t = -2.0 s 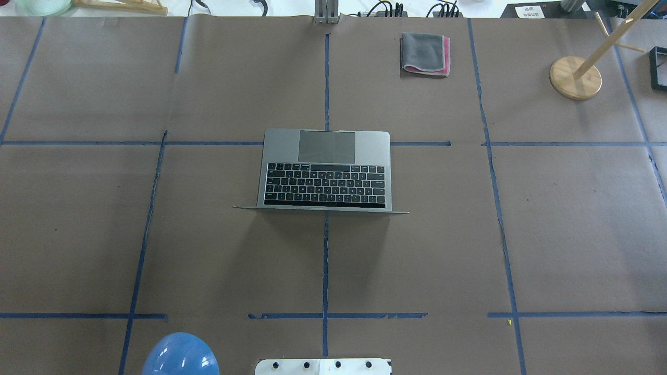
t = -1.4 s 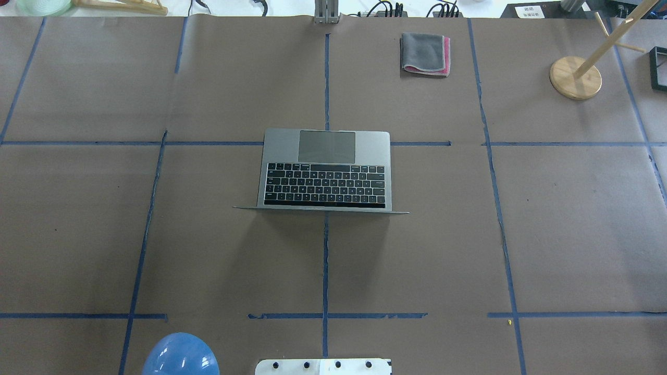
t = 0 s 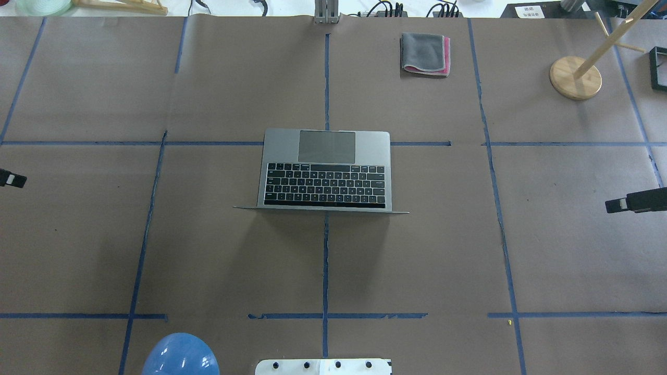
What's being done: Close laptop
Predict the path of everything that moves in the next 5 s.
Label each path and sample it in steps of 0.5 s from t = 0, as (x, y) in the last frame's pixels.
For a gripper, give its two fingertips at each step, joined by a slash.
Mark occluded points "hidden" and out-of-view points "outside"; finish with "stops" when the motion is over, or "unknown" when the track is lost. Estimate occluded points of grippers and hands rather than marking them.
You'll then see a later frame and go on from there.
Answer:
robot's left gripper: outside/(25, 183) (73, 209)/(99, 215) (175, 239)/(202, 242) (231, 261)/(256, 262) (260, 253)/(261, 253) (260, 242)/(261, 242) (254, 223)/(255, 223) (251, 199)/(251, 199) (255, 183)/(256, 183) (260, 167)/(260, 167) (264, 159)/(265, 159)
robot's right gripper: (605, 208)/(631, 208) (538, 235)/(563, 237) (473, 269)/(500, 270) (422, 279)/(443, 281) (396, 268)/(397, 268) (386, 256)/(386, 256) (378, 229)/(378, 229) (384, 210)/(384, 210) (384, 190)/(384, 190) (389, 176)/(389, 176) (379, 160)/(379, 160)

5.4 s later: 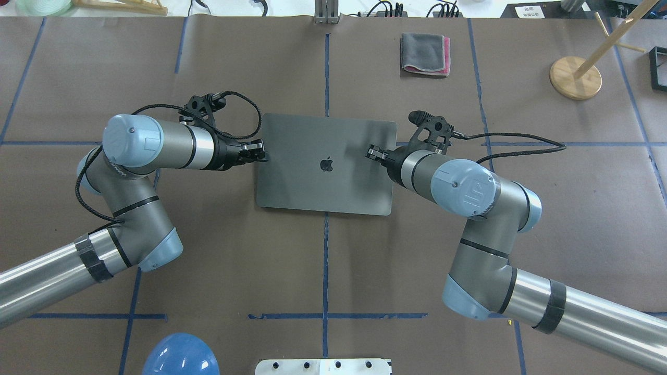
robot's left gripper: (265, 158)/(266, 158) (263, 152)/(264, 152) (226, 144)/(248, 136) (167, 151)/(197, 144) (79, 141)/(112, 145) outside outside outside outside outside outside
robot's right gripper: (377, 156)/(377, 156) (379, 158)/(379, 159) (388, 149)/(417, 160) (436, 156)/(476, 159) (512, 154)/(553, 150) (615, 154)/(655, 144) outside outside stops

